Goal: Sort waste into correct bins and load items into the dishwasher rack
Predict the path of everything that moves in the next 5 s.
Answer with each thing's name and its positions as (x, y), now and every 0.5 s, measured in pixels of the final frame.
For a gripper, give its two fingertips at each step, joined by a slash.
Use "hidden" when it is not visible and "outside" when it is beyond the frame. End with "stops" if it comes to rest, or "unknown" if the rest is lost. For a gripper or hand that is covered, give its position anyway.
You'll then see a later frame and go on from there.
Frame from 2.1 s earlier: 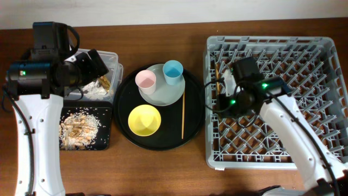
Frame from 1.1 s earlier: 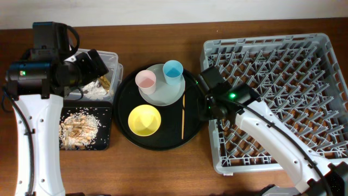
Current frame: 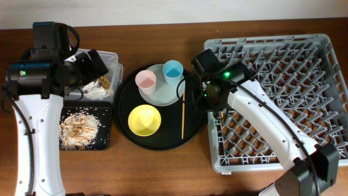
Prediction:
wooden chopstick: (183, 112) (183, 112) (184, 110) (193, 101) (218, 91) (216, 100) (215, 103) stops
robot's right gripper: (199, 107)/(207, 107) (180, 116)/(186, 117) (181, 118)/(185, 118) (190, 109)/(190, 109) (224, 100)/(224, 100) (216, 107)/(220, 107) (210, 91)/(216, 91) (160, 102)/(163, 101) (166, 101)/(166, 101) (177, 102)/(177, 102) (165, 78)/(171, 72)

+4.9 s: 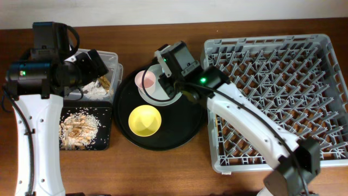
blue cup: hidden hidden (171, 71) (173, 67) (199, 59) (210, 59) (206, 62) (208, 64) (210, 61) (208, 58) (206, 55)
robot's right gripper: (165, 79)/(172, 74) (162, 80)/(168, 74) (165, 79)/(171, 73) (169, 82)/(169, 82) (220, 52)/(220, 52) (214, 60)/(214, 60) (210, 65)/(210, 65) (212, 70)/(212, 70) (210, 62)/(210, 62) (213, 66)/(213, 66) (205, 63)/(206, 63)

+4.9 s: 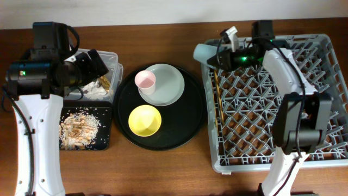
blue cup: (206, 55) (208, 57) (212, 59) (216, 61) (216, 60) (217, 57) stops
robot's right gripper: (208, 62)/(208, 62) (212, 67)/(213, 67) (221, 79)/(221, 79) (228, 96)/(241, 93) (221, 126)/(229, 126) (216, 125)/(225, 123) (155, 89)/(167, 82) (129, 95)/(136, 83) (139, 91)/(143, 85) (141, 87)/(141, 86) (214, 51)/(214, 51)

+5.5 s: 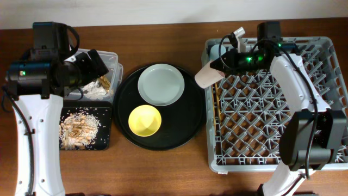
pink cup: (209, 75) (210, 76) (224, 85) (224, 85) (223, 86) (222, 87) (223, 86) (223, 86) (223, 85) (223, 84) hidden
robot's right gripper: (211, 65)/(211, 65) (224, 70)/(224, 70) (241, 76)/(242, 77) (230, 78)/(231, 78) (223, 82)/(224, 82) (224, 83)/(224, 83) (224, 81)/(224, 81) (229, 75)/(230, 75) (220, 93)/(221, 93) (203, 105)/(226, 103) (206, 109)/(211, 109)

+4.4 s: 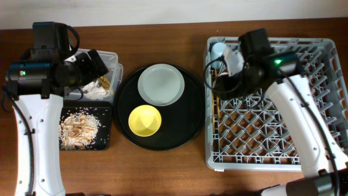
yellow bowl: (145, 120) (145, 120) (145, 120) (145, 120) (145, 120) (145, 120) (145, 120) (146, 120) (154, 121) (162, 122) (164, 122)
robot's right gripper: (214, 93)/(225, 91) (205, 110)/(211, 109) (208, 109)/(214, 108) (211, 113)/(212, 113) (211, 115)/(213, 115) (161, 113)/(175, 108) (127, 144)/(138, 131) (132, 140)/(141, 131) (149, 141)/(153, 137) (151, 137)/(156, 131) (153, 136)/(155, 134)

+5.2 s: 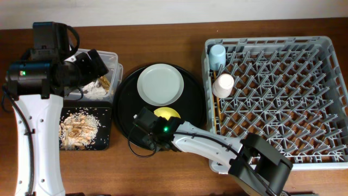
yellow bowl: (165, 122) (166, 107) (242, 43) (249, 57) (251, 57) stops
pale grey plate: (160, 84) (160, 84) (160, 84) (160, 84) (160, 84) (160, 86) (160, 89) (157, 111) (157, 112) (157, 112) (166, 100)
robot's right gripper: (154, 136)/(155, 135) (156, 114)/(156, 114) (245, 46)/(245, 46) (269, 55)/(267, 55) (271, 33)/(266, 35) (156, 93)/(179, 83) (156, 97)/(156, 97) (145, 128)/(146, 128) (169, 115)/(179, 110) (173, 113)/(183, 107) (178, 109)/(178, 109)

